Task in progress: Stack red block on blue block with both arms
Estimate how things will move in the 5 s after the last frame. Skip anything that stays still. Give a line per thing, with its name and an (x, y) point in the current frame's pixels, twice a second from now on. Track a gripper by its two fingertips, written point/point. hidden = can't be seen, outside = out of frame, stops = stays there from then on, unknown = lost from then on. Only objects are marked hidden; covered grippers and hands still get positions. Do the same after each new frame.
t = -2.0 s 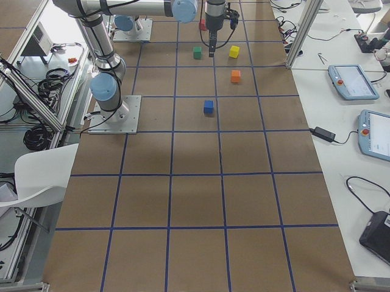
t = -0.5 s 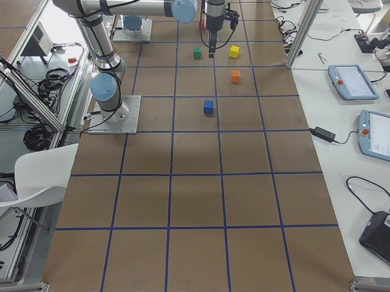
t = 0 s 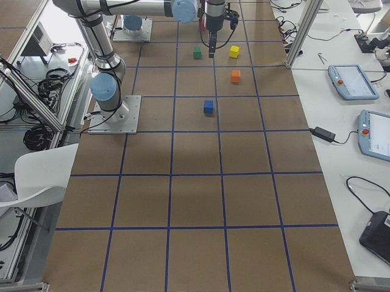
red block: (204, 25) (204, 25) (204, 25) hidden hidden hidden (198, 69) (198, 71) (198, 76) stops
left gripper: (204, 27)/(204, 22) (204, 27)/(204, 22) (204, 26)/(204, 22) (207, 23)/(207, 19) (209, 24)/(209, 20) (205, 43)/(205, 39) (201, 62)/(201, 58) (199, 73)/(199, 69) (200, 77)/(200, 72) (204, 64)/(203, 58) (209, 39)/(209, 34)
right gripper: (211, 58)/(211, 52) (211, 58)/(211, 52) (211, 58)/(211, 52) (211, 58)/(211, 52) (211, 58)/(211, 52) (211, 58)/(211, 52) (211, 58)/(211, 52) (211, 58)/(211, 52) (211, 58)/(211, 52) (208, 61)/(208, 55) (203, 66)/(203, 60)

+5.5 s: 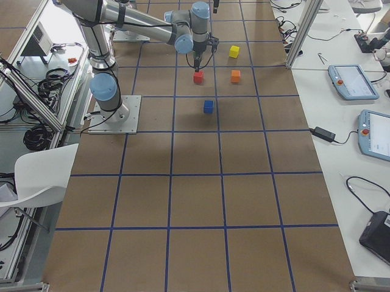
red block: (198, 77) (198, 77) (198, 77) (198, 77) (198, 78) (200, 82) (202, 85) (204, 89) (206, 94) (209, 98) (209, 100)
left gripper: (215, 13)/(215, 7) (212, 10)/(212, 5) (209, 6)/(209, 2) stops
right gripper: (197, 72)/(197, 66) (197, 75)/(197, 69) (198, 78)/(198, 72) (198, 80)/(198, 74) (199, 80)/(199, 76) (201, 84)/(201, 79) (204, 88)/(204, 83) (206, 92)/(206, 87) (208, 97)/(208, 92) (210, 101)/(210, 96) (211, 103)/(211, 97)

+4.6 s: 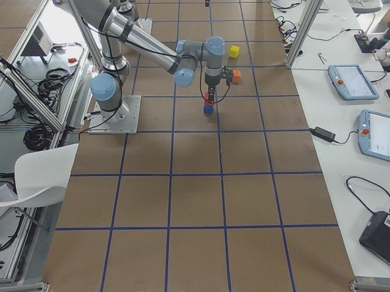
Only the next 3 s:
right gripper: (211, 102)/(211, 97) (211, 103)/(211, 97) (211, 104)/(211, 97) (213, 93)/(213, 86) (215, 80)/(215, 74) (214, 70)/(214, 64) (213, 59)/(213, 53)

